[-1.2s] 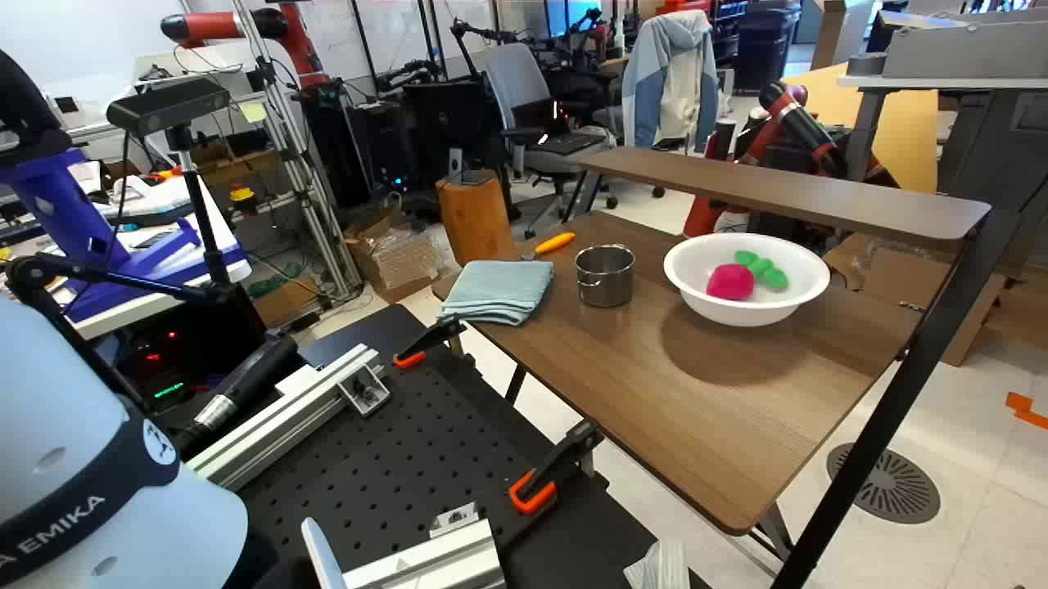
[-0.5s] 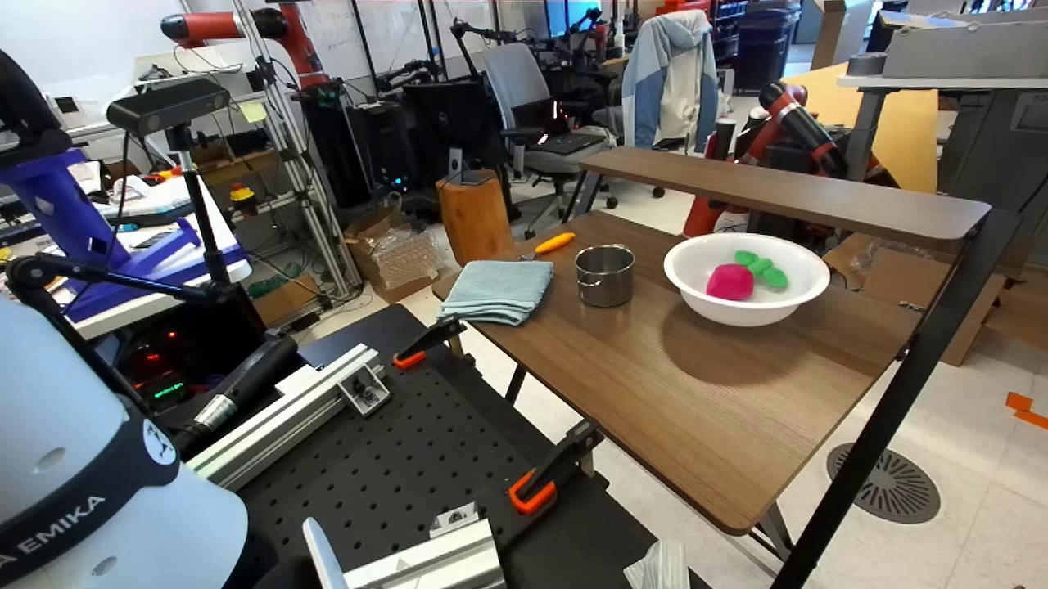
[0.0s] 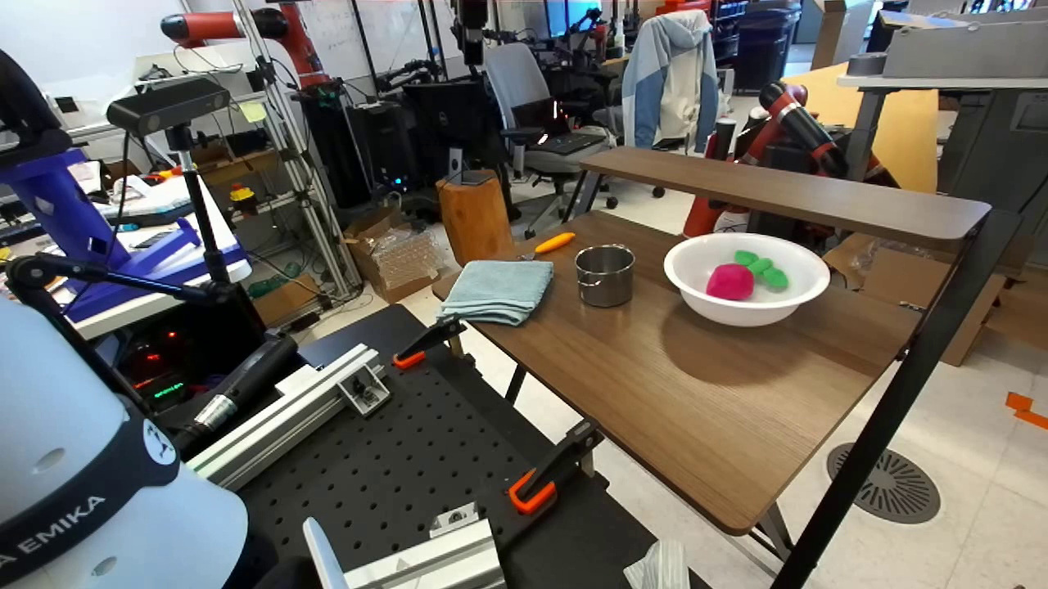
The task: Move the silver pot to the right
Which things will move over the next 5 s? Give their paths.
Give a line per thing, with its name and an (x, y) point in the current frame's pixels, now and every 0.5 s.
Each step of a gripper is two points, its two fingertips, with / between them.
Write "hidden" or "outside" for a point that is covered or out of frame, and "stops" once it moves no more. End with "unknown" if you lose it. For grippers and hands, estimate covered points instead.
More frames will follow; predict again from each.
silver pot: (604, 275) (604, 275) (604, 275) (604, 275) (604, 275) (604, 273) (597, 269) (581, 282) stops
gripper: (476, 63)/(468, 50) (549, 122)/(529, 119) (592, 151)/(555, 154) (611, 186)/(564, 189) (618, 219)/(569, 223) (623, 245)/(574, 249) (629, 263)/(580, 266) (634, 251)/(585, 255) (634, 238)/(585, 243) (617, 254)/(568, 257) (609, 271)/(560, 273)

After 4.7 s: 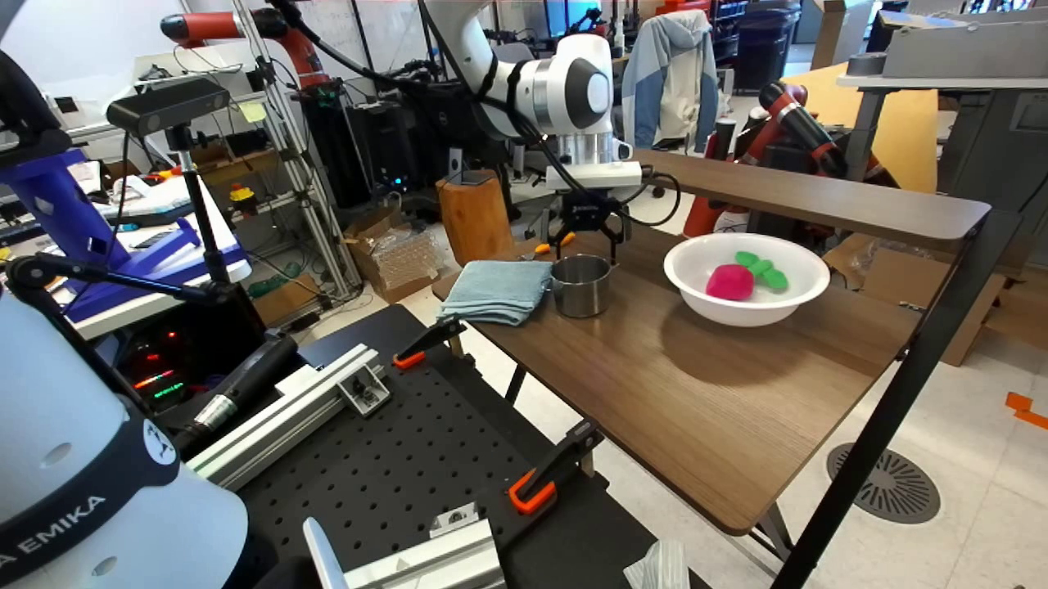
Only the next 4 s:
silver pot: (581, 285) (581, 285) (592, 290) (604, 300) (617, 312) (633, 329) (649, 350) (656, 359) (656, 360)
gripper: (612, 263)/(563, 265) (608, 277)/(559, 278) (620, 285)/(569, 287) (633, 296)/(580, 299) (645, 310)/(589, 314) (660, 326)/(600, 328) (681, 348)/(616, 347) (691, 346)/(624, 345) (681, 291)/(614, 297)

